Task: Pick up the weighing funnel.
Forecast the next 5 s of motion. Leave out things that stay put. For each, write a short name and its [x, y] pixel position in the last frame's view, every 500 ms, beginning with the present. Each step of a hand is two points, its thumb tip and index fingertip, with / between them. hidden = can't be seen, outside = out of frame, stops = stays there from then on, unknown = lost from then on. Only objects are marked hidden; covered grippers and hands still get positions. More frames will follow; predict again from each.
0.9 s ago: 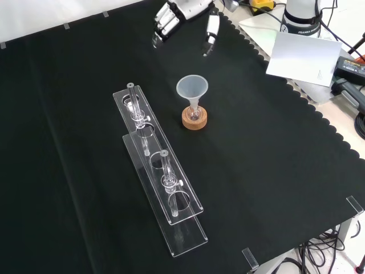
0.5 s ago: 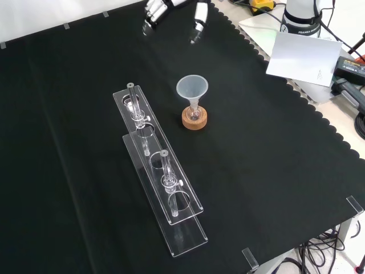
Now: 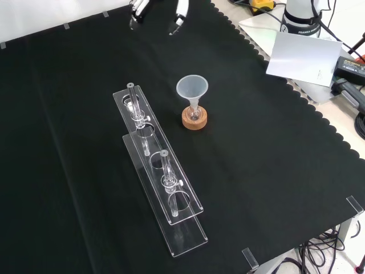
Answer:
white five-fingered robot hand: [171, 34]/[132, 29] [163, 45]/[125, 42] [156, 57]/[118, 55] [153, 71]/[117, 71] [150, 86]/[116, 87] [149, 94]/[115, 95] [149, 98]/[116, 99] [149, 101]/[116, 102] [148, 103]/[115, 104] [146, 105]/[114, 106] [144, 105]/[114, 107]

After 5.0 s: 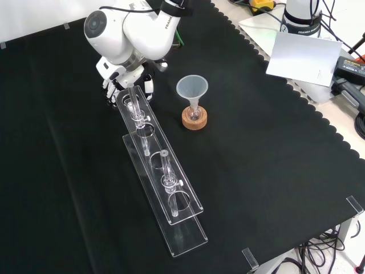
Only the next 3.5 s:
clear glass weighing funnel: [131, 106] [131, 106] [131, 106] [132, 107] [133, 103] [132, 98] [132, 90] [132, 84]
white five-fingered robot hand: [144, 105]/[114, 107] [143, 105]/[116, 107] [142, 106]/[118, 108] [141, 107]/[121, 109] [141, 103]/[122, 104] [141, 97]/[121, 99] [141, 90]/[121, 91] [142, 84]/[121, 85]

